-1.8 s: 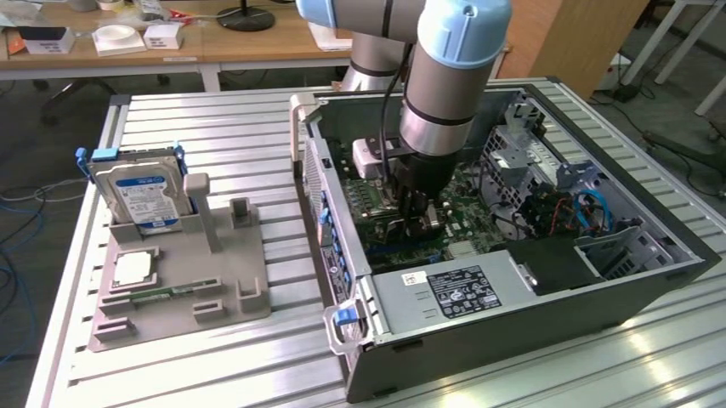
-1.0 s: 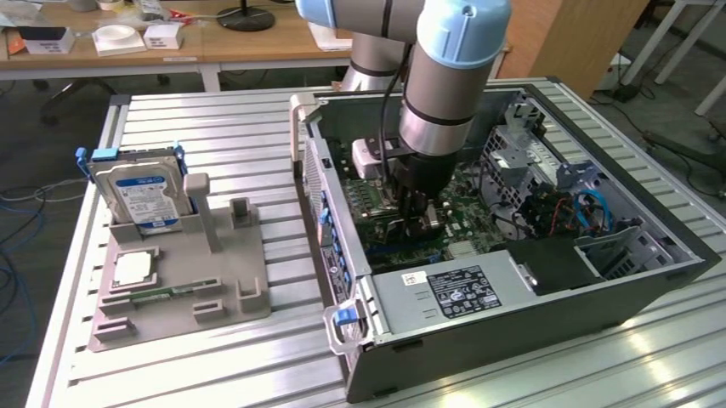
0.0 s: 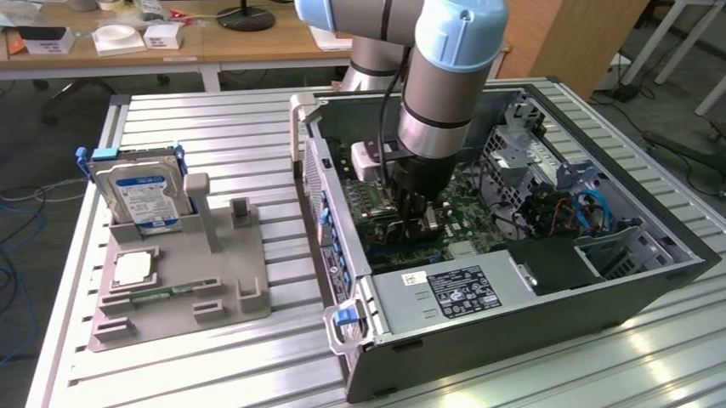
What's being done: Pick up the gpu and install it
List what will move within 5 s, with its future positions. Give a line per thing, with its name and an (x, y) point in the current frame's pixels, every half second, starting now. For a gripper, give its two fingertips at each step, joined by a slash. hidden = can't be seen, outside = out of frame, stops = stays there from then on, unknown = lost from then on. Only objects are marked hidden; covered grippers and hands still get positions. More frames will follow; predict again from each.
gripper: (400, 234)/(404, 243) (400, 234)/(404, 243) (400, 234)/(404, 243) (400, 232)/(405, 245) (401, 228)/(407, 241) (404, 222)/(409, 235) (406, 216)/(412, 229) (409, 210)/(415, 223) (410, 214)/(413, 219) stops

